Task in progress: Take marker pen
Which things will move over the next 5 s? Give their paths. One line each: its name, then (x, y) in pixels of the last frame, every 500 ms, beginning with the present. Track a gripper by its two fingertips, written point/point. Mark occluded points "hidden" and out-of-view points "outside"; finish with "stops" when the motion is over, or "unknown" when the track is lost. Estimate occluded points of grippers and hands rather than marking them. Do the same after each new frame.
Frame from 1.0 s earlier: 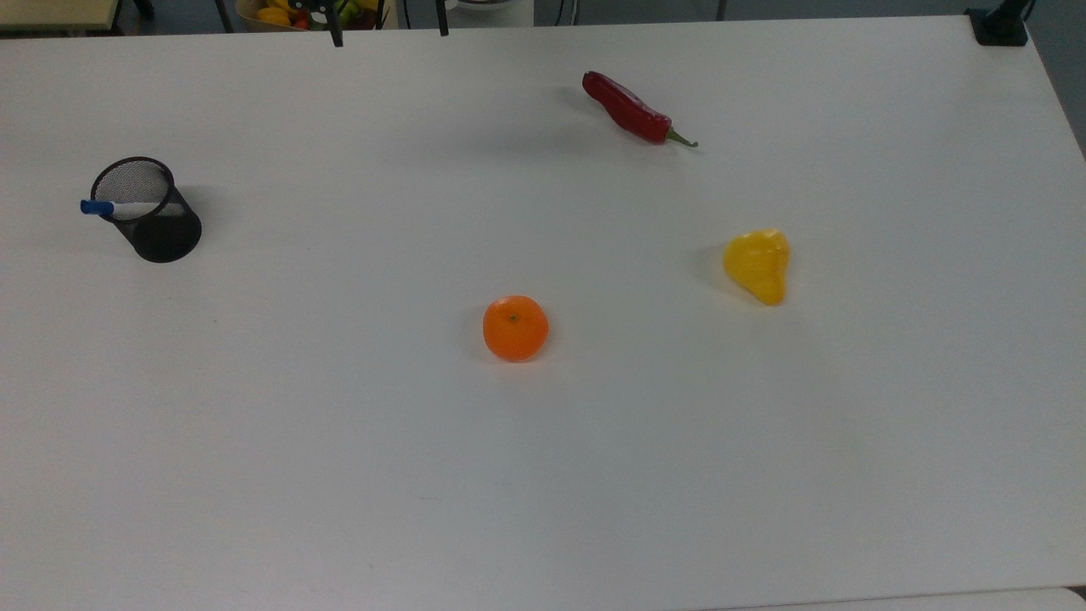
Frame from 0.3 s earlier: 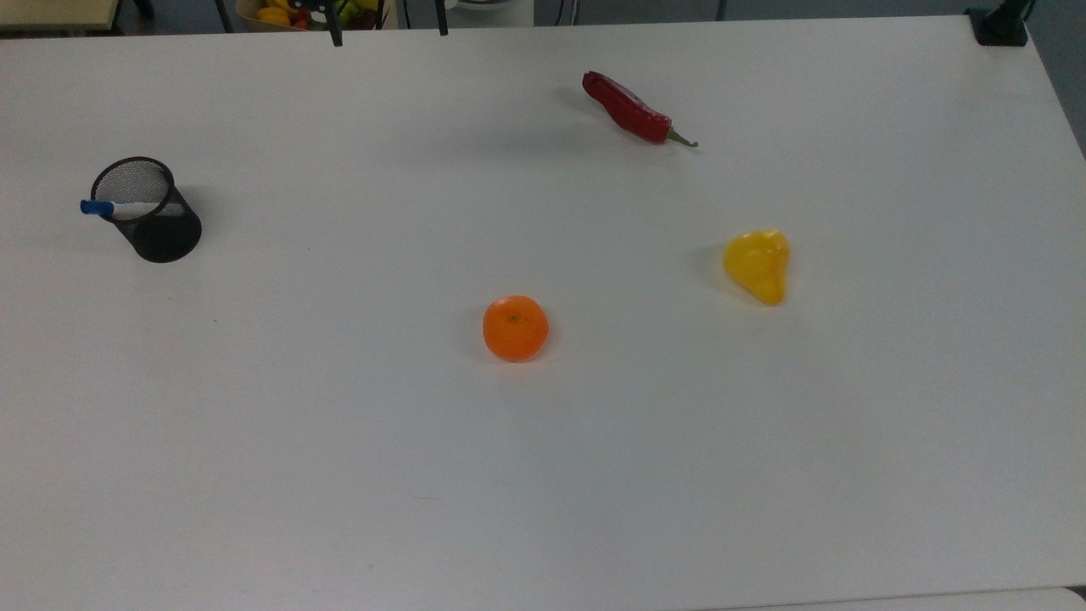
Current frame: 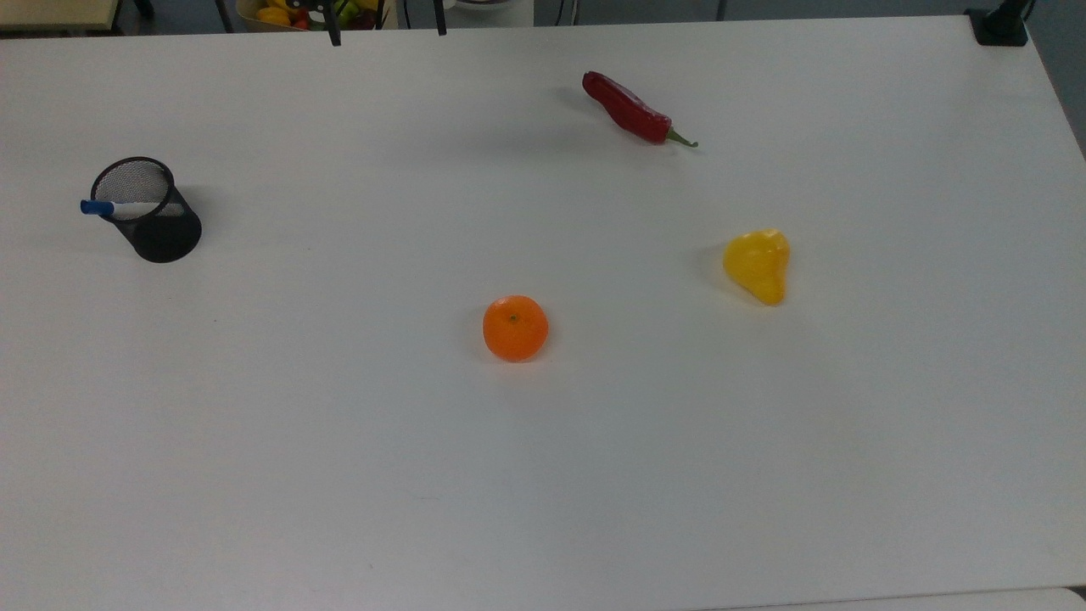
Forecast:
white marker with blue cap: (132, 209) (132, 209) (132, 209) (132, 209) (132, 209) (132, 209) (132, 209) (131, 209) (128, 204) (123, 199) (87, 182)
gripper: (341, 43)/(437, 32) (326, 41)/(423, 32) (258, 54)/(354, 54) (125, 66)/(220, 82) (35, 98)/(114, 133) (46, 163)/(101, 192) (55, 197)/(105, 224) (69, 204)/(111, 226) (78, 212)/(92, 219) (78, 211)/(91, 218) (45, 188)/(58, 196)

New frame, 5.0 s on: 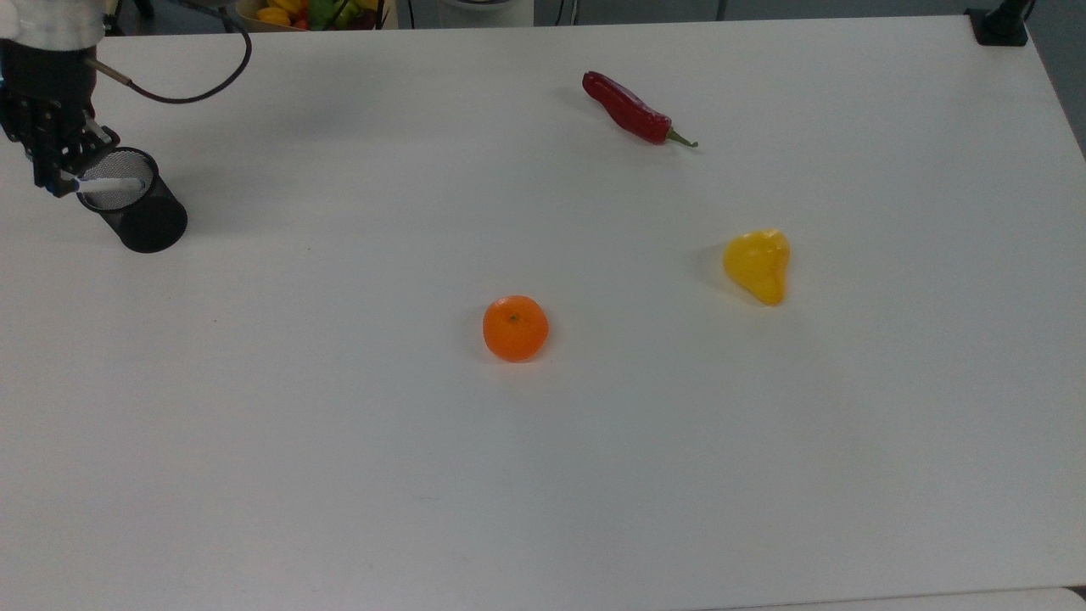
white marker with blue cap: (90, 185) (59, 129) (194, 112) (343, 110) (467, 127) (521, 143) (537, 174) stops
gripper: (48, 191)/(62, 199) outside (152, 117)/(169, 123) (348, 129)/(365, 131) (472, 169)/(487, 168) (524, 190)/(538, 188) (542, 222)/(555, 219) (526, 226)/(572, 218) (498, 206)/(570, 199) (433, 81)/(516, 82) (405, 7)/(494, 11)

